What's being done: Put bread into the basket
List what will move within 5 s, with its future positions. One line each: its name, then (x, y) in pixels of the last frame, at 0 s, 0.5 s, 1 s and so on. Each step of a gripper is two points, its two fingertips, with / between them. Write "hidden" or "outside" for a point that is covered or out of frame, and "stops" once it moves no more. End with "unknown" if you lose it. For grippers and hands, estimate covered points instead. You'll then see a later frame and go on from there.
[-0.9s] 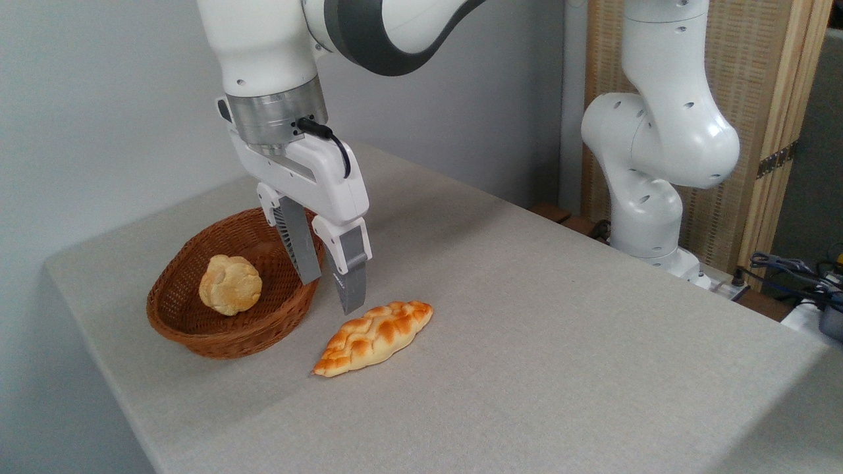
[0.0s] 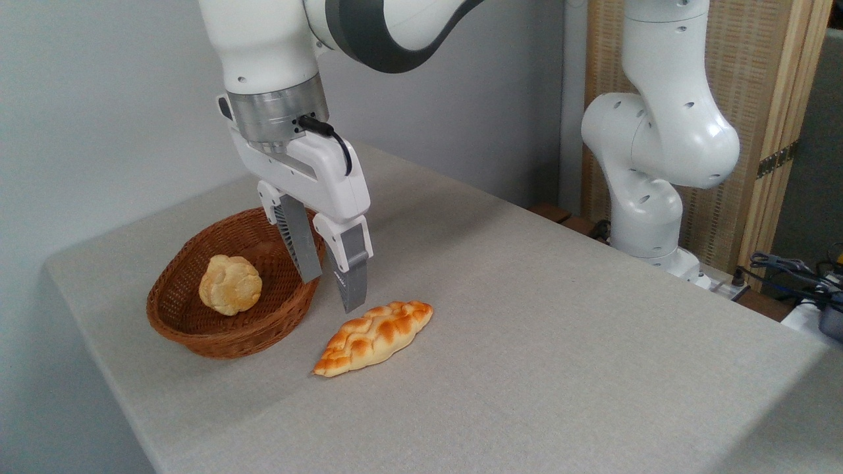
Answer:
robot gripper: (311, 279)/(353, 309) (307, 276)/(349, 307) (307, 276)/(348, 305) (310, 279)/(353, 309) (329, 288)/(371, 319) (351, 299)/(393, 330) (353, 306)/(396, 341) (354, 309)/(395, 344) (355, 314)/(393, 349) (360, 321)/(390, 351) (363, 325)/(388, 349)

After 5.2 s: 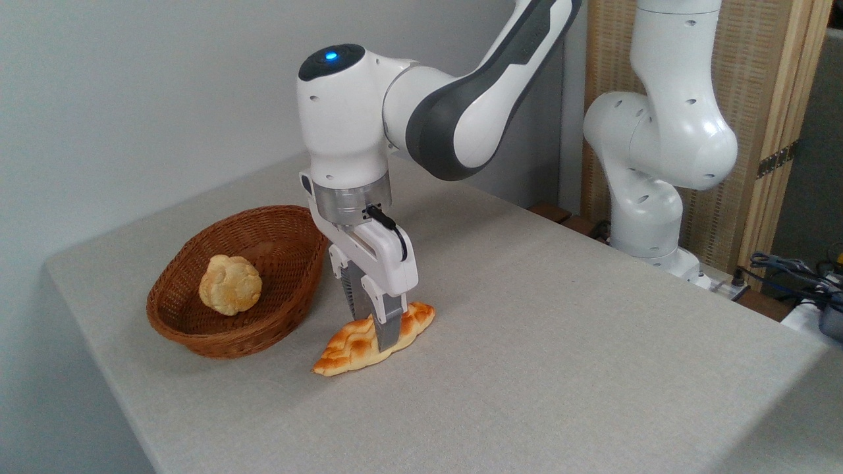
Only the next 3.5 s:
long braided bread: (374, 337) (369, 334) (310, 252) (251, 252) (238, 250) (236, 248) (245, 251) (250, 253)
robot gripper: (364, 325)/(387, 349) (358, 320)/(382, 342) (302, 237)/(325, 257) (245, 239)/(268, 259) (230, 236)/(258, 258) (217, 229)/(258, 255) (208, 226)/(255, 252) (225, 236)/(275, 259)

